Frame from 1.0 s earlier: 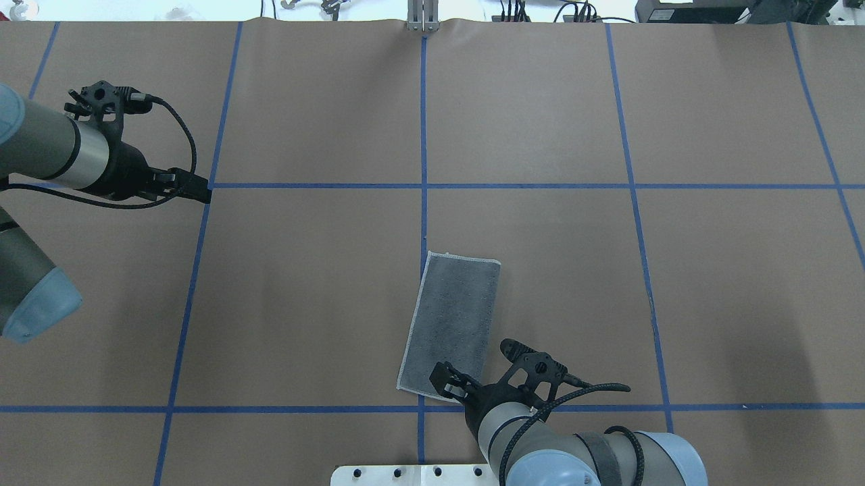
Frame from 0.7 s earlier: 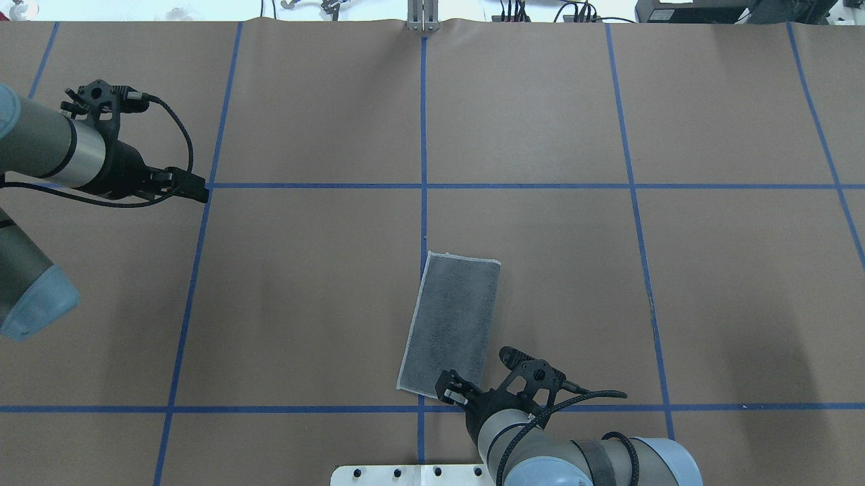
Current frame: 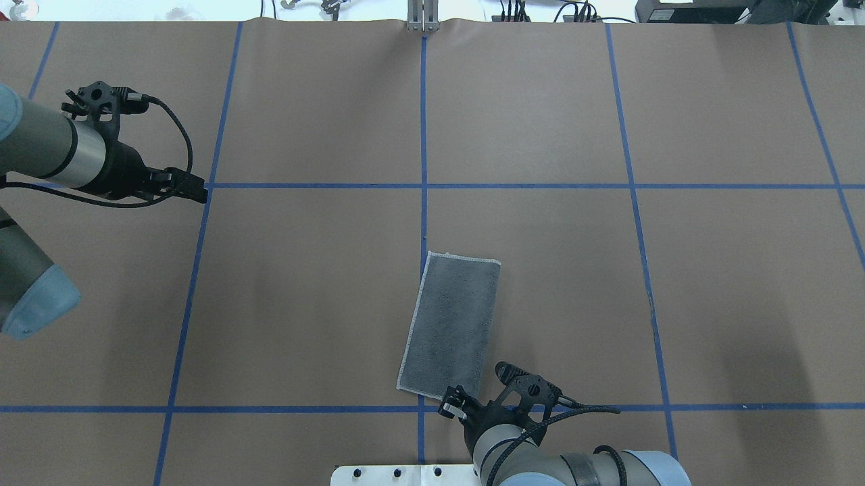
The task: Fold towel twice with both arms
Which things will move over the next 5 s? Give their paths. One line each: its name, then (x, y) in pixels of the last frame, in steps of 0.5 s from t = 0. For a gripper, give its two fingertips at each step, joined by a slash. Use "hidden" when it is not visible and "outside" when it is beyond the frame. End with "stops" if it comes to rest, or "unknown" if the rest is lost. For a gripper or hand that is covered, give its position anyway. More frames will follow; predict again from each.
grey and pink towel: (450, 325) (450, 325) (450, 325) (450, 325) (450, 324) (452, 320) (453, 307) (454, 294) (455, 279) (452, 266) (443, 255)
robot's right gripper: (457, 391)/(488, 405) (458, 399)/(485, 412) (460, 403)/(483, 413) (463, 404)/(480, 412) (468, 405)/(471, 407) (469, 384)/(469, 384) (469, 340)/(469, 340) (474, 300)/(474, 300) (479, 267)/(479, 267) (476, 249)/(476, 249) (458, 230)/(458, 230)

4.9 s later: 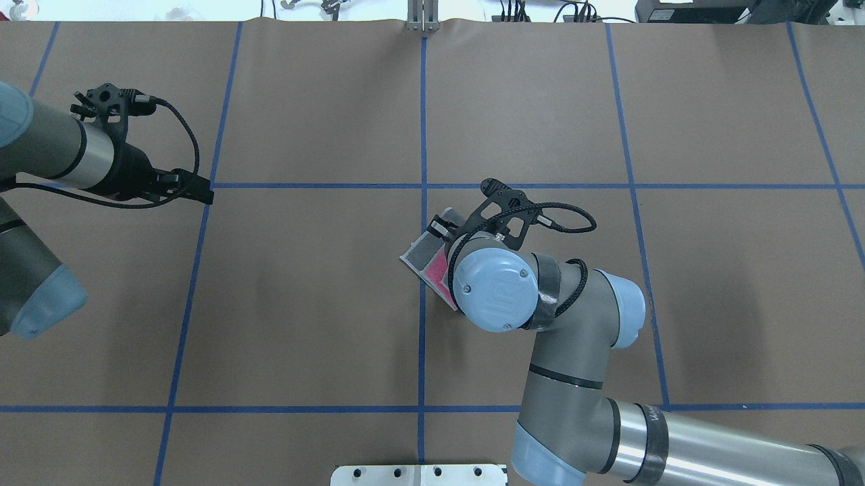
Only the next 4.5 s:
grey and pink towel: (445, 258) (438, 247) (434, 237) stops
robot's left gripper: (163, 196)/(211, 199) (163, 196)/(211, 199) (162, 196)/(211, 198) (162, 196)/(211, 198) (157, 192)/(206, 195) (68, 141)/(122, 152) outside outside outside outside
robot's right gripper: (462, 234)/(462, 234) (444, 214)/(444, 214) (419, 203)/(419, 203) (389, 185)/(416, 201) (421, 154)/(468, 172) (587, 116)/(641, 114) (787, 108)/(839, 96) outside outside outside

